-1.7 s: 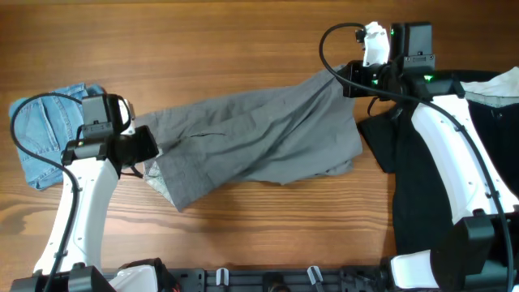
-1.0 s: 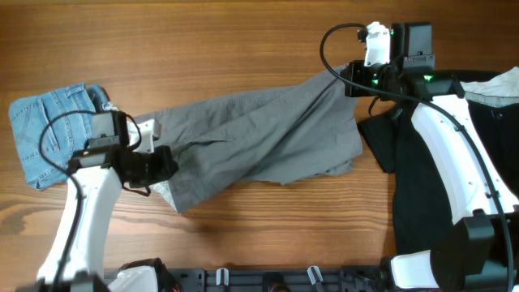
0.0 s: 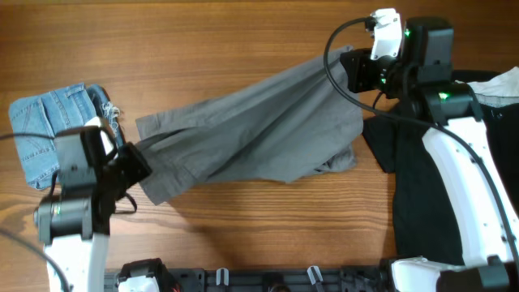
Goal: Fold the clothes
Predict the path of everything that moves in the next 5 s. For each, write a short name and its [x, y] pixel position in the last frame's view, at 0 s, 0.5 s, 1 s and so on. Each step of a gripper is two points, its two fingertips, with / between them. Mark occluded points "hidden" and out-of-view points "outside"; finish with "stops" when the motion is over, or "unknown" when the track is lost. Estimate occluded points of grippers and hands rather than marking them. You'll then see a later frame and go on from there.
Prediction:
grey shorts: [262, 132] [259, 133] [255, 133] [253, 133] [251, 135] [253, 140] stops
robot's left gripper: [136, 158]/[136, 158] [142, 128]/[143, 127] [108, 134]/[136, 118] [154, 148]/[164, 143] [157, 171]/[163, 169] [167, 183]/[174, 179] [175, 131]/[186, 127] [180, 151]/[188, 148] [152, 153]/[164, 146] [144, 130]/[166, 118] [151, 152]/[176, 139]
robot's right gripper: [342, 57]/[345, 57] [323, 52]/[325, 52] [325, 57]/[348, 56] [332, 132]/[356, 139] [344, 148]/[345, 148] [344, 148]/[366, 156] [309, 127]/[323, 127] [315, 145]/[328, 148] [339, 148]/[354, 154] [340, 127]/[358, 132] [314, 124]/[335, 125]

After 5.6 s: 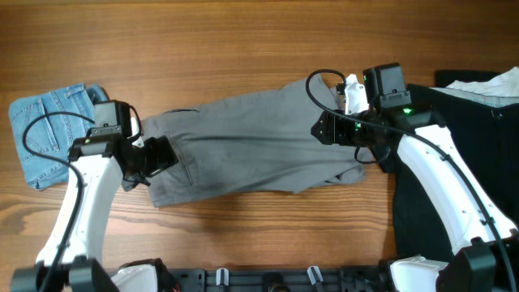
grey shorts: [254, 144] [254, 144] [255, 144] [252, 149] [230, 151] [259, 154] stops
robot's left gripper: [146, 175]/[175, 159] [124, 188]/[155, 165] [139, 181]/[163, 165] [157, 176]/[157, 176] [178, 115]/[178, 115] [268, 132]/[278, 132] [235, 128]/[257, 127] [217, 138]/[219, 138] [227, 158]/[228, 158] [210, 118]/[222, 116] [223, 183]/[232, 182]
robot's right gripper: [312, 131]/[333, 133] [313, 129]/[335, 132] [311, 137]/[332, 140] [313, 140]/[331, 143] [321, 140]/[339, 143] [321, 139]/[340, 143] [305, 134]/[318, 133] [290, 173]/[294, 172] [294, 176]/[297, 175] [288, 131]/[293, 130] [277, 117]/[281, 116]

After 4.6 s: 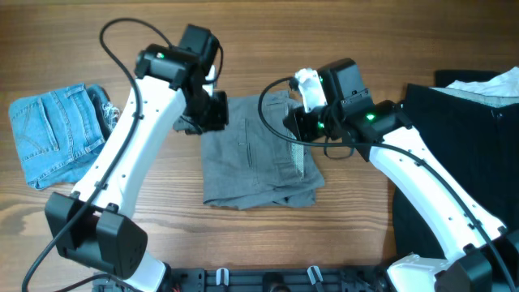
grey shorts: [258, 152] [258, 152] [279, 127] [279, 127] [281, 127] [285, 123] [134, 106] [71, 113] [69, 137] [70, 133] [76, 117]
folded blue denim shorts: [65, 135] [65, 135] [65, 135] [65, 135] [65, 135] [65, 135] [65, 135] [65, 135] [65, 135] [66, 132] [70, 120]
robot's left gripper: [209, 131]/[222, 129] [224, 194]/[232, 192] [211, 123]/[221, 118] [226, 145]/[253, 126] [255, 153]/[277, 131] [270, 138]/[271, 138] [108, 65]/[108, 64] [50, 125]/[51, 109] [41, 199]/[37, 173] [49, 138]/[49, 138] [80, 110]/[85, 105]
robot's right gripper: [284, 120]/[288, 118] [283, 121]/[287, 121] [324, 131]/[327, 132] [313, 134]/[317, 135] [312, 136]/[317, 137] [317, 144]/[321, 145] [325, 123]/[332, 123] [326, 129]/[333, 130] [326, 129]/[333, 129] [325, 122]/[332, 123] [325, 122]/[332, 122]

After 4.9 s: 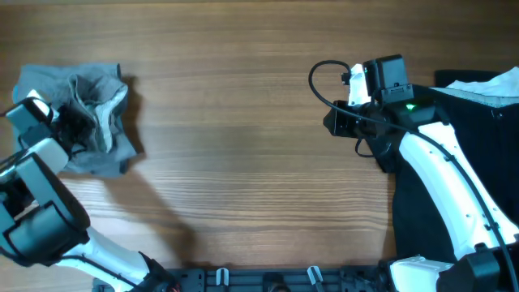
grey shorts: [75, 119] [84, 109] [88, 105] stops
folded blue denim shorts: [70, 120] hidden [84, 106] stops
robot's left gripper: [76, 117]/[81, 112] [91, 108]/[113, 94] [105, 110]/[155, 114] [111, 129]/[161, 133] [111, 129]/[161, 133] [111, 129]/[161, 133] [111, 129]/[161, 133] [111, 129]/[161, 133] [135, 118]/[186, 136] [150, 145]/[195, 160] [160, 152]/[201, 165]
robot's right gripper: [325, 122]/[332, 122] [325, 118]/[334, 119] [335, 126]/[375, 112] [334, 122]/[366, 136] [330, 124]/[370, 100] [323, 183]/[358, 147] [316, 187]/[350, 155] stops

